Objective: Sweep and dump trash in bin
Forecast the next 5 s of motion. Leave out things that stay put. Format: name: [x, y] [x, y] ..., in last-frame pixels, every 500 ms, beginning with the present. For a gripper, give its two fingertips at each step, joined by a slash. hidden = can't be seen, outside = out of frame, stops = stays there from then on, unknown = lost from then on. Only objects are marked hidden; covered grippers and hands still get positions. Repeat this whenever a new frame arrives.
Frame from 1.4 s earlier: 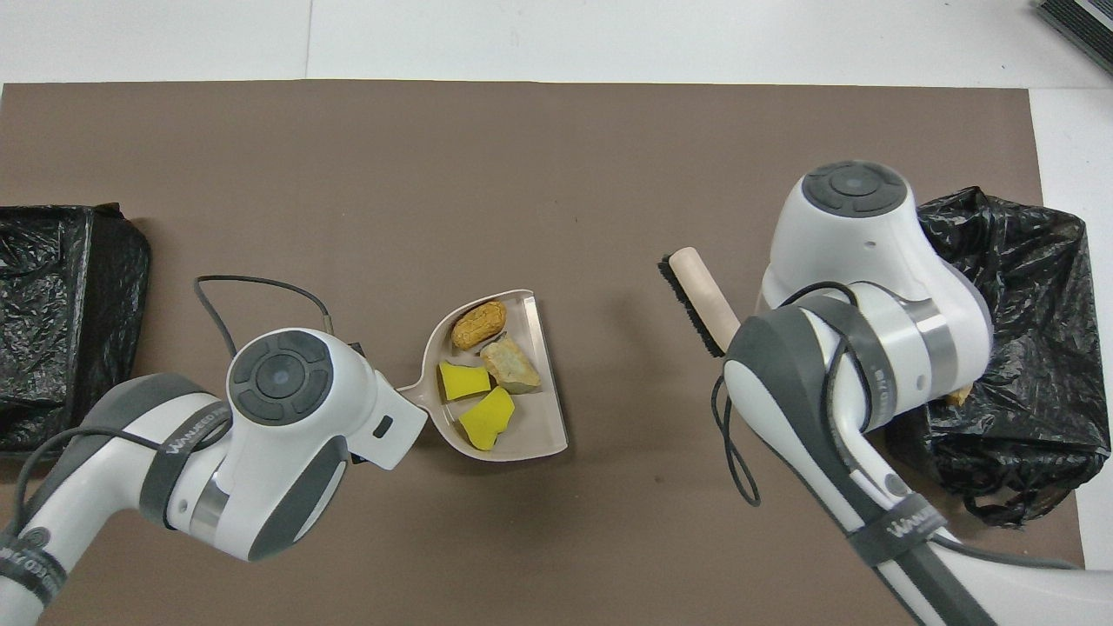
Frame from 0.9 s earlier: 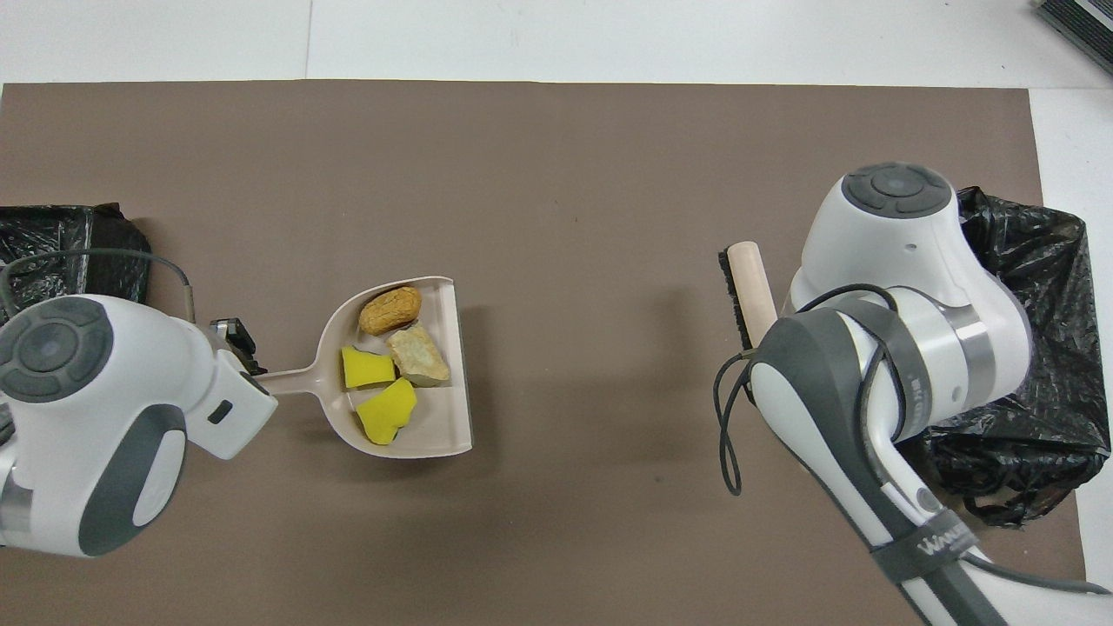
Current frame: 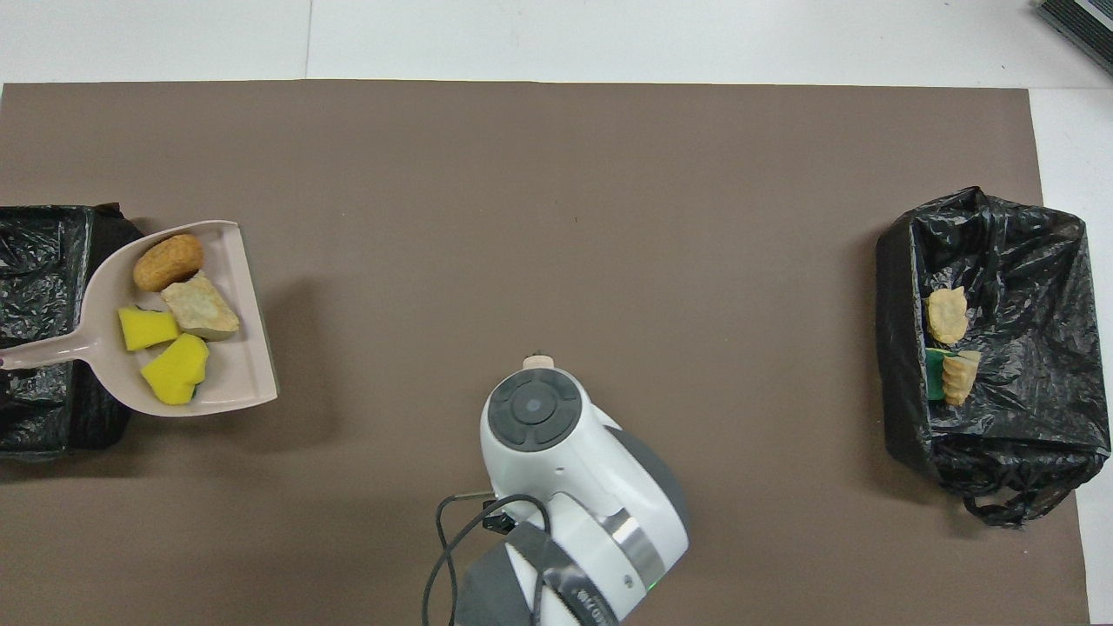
beige dustpan: [158, 320] [20, 313] hidden hidden hidden hidden [83, 320] [281, 279] [403, 251] [474, 240] [505, 254]
beige hand brush: [537, 469] [510, 507] stops
brown oval bread roll: [167, 261] [4, 247] hidden [26, 256] [27, 262] [28, 268] hidden hidden [28, 268] stops
pale bread wedge with striped crust: [200, 308] [40, 298] hidden [56, 322] [56, 322] [56, 322] hidden hidden hidden [56, 322] [56, 322]
small yellow sponge piece: [146, 327] [3, 320] hidden [12, 360] [13, 357] [14, 353] hidden hidden hidden [14, 353] [14, 353]
large yellow sponge piece: [176, 369] [23, 364] hidden [21, 407] [14, 411] [7, 416] [7, 416] [7, 416] hidden [7, 416] [7, 416]
robot's left gripper: [8, 371]/[2, 345] outside outside outside outside outside outside [169, 326]/[161, 302] [338, 328]/[319, 315] [455, 325]/[434, 320] [503, 330]/[481, 329]
robot's right gripper: [555, 528]/[535, 529] [518, 557]/[499, 558] [533, 555]/[496, 557] [611, 461]/[540, 462] [736, 371]/[663, 381] [848, 306]/[775, 319] [1017, 271]/[938, 271] outside/[1021, 274] outside/[1050, 287] [1109, 297]/[1009, 291] [1093, 295]/[995, 299]

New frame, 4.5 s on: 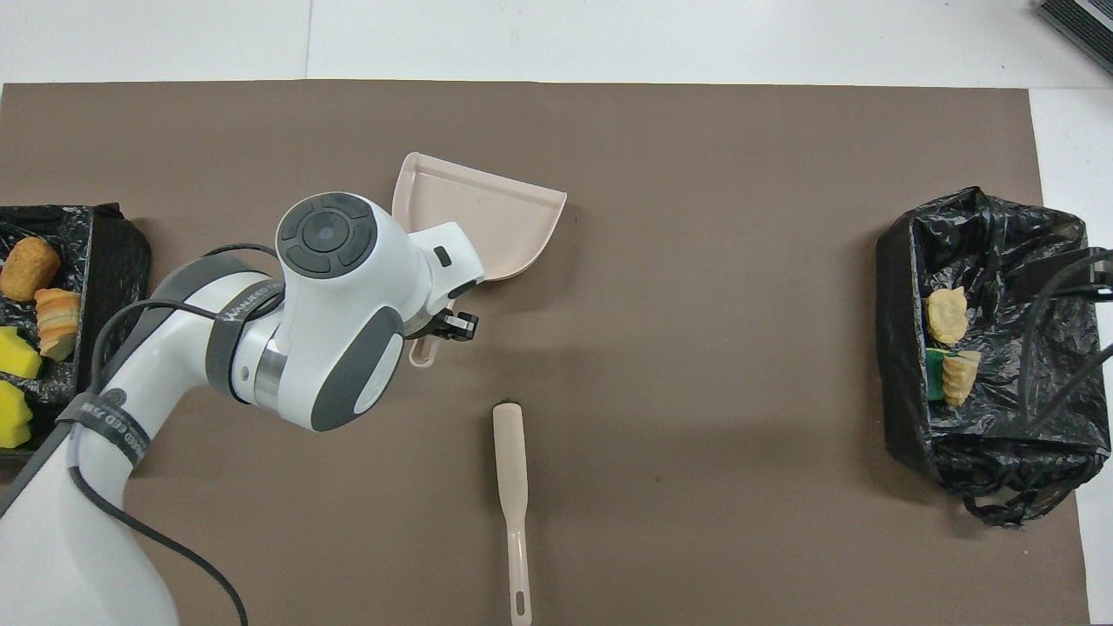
beige dustpan: [471, 238] [502, 253] [521, 266] stops
robot's left gripper: [448, 326]/[427, 320] [500, 328]/[478, 327] [521, 342]/[499, 341] [523, 337]/[468, 335] [391, 314]/[318, 319] [227, 374]/[144, 377] [88, 394]/outside [41, 327]/outside [47, 309]/outside [51, 314]/outside [36, 312]/outside
robot's right gripper: outside/[1017, 290] [1093, 295]/[995, 299] [1088, 294]/[991, 298] stops

